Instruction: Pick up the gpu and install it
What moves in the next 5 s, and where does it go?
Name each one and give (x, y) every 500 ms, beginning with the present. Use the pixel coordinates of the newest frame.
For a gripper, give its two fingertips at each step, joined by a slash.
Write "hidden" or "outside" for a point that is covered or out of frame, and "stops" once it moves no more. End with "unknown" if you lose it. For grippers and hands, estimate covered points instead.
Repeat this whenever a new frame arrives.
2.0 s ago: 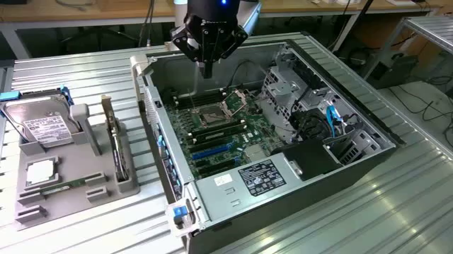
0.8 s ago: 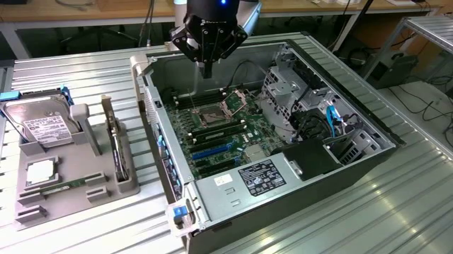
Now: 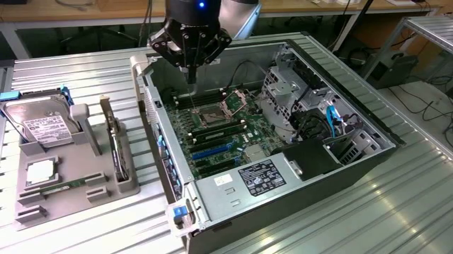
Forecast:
gripper: (190, 79)/(190, 79) (177, 83)/(177, 83) (163, 89)/(162, 89) (151, 93)/(151, 93) (140, 98)/(140, 98) (124, 104)/(124, 104) (112, 110)/(112, 110) (106, 114)/(106, 114) stops

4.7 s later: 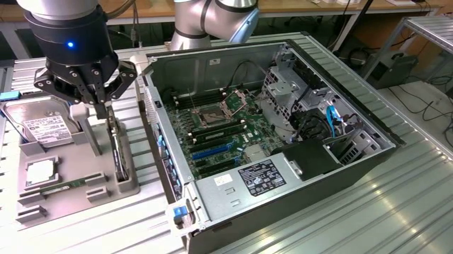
gripper: (104, 114)/(103, 114) (104, 114)/(100, 115) (112, 113)/(90, 116) (112, 116)/(90, 119) (113, 119)/(92, 122) (119, 124)/(99, 127) (120, 127)/(101, 131) (122, 131)/(102, 134) (121, 134)/(102, 137) (121, 136)/(103, 140) (122, 138)/(104, 141)

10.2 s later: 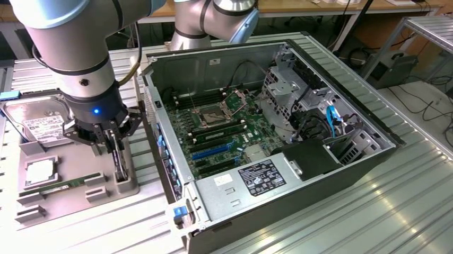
graphics card: (116, 145) (116, 145) (115, 144) (115, 143) (113, 138) (110, 131) (107, 120) (106, 109) (110, 95) (120, 88) (144, 82)
gripper: (119, 147)/(111, 149) (119, 147)/(111, 149) (119, 147)/(111, 149) (118, 145)/(110, 147) (116, 139)/(107, 141) (114, 130)/(104, 132) (111, 120)/(101, 122) (111, 107)/(100, 109) (114, 94)/(103, 97) (123, 84)/(111, 86) (155, 71)/(144, 73)

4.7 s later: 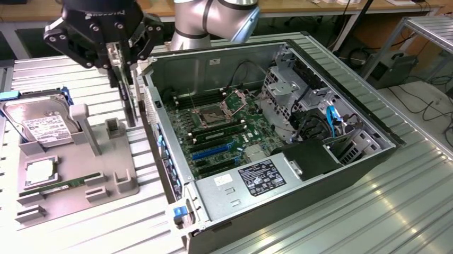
graphics card: (125, 85) (156, 81) (181, 78) (194, 78) (207, 79) (218, 80) (228, 81) (238, 83) (244, 84) stops
gripper: (129, 79)/(117, 81) (171, 70)/(161, 72) (185, 68)/(175, 70) (197, 69)/(187, 71) (211, 71)/(202, 72) (222, 72)/(213, 73) (233, 74)/(225, 75) (246, 77)/(238, 79) (252, 80)/(245, 81) stops

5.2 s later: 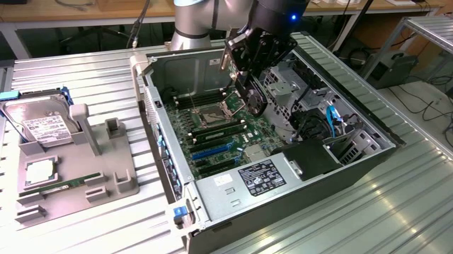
graphics card: (246, 85) (246, 85) (245, 85) (243, 84) (242, 84) (241, 85) (240, 85) (239, 85) stops

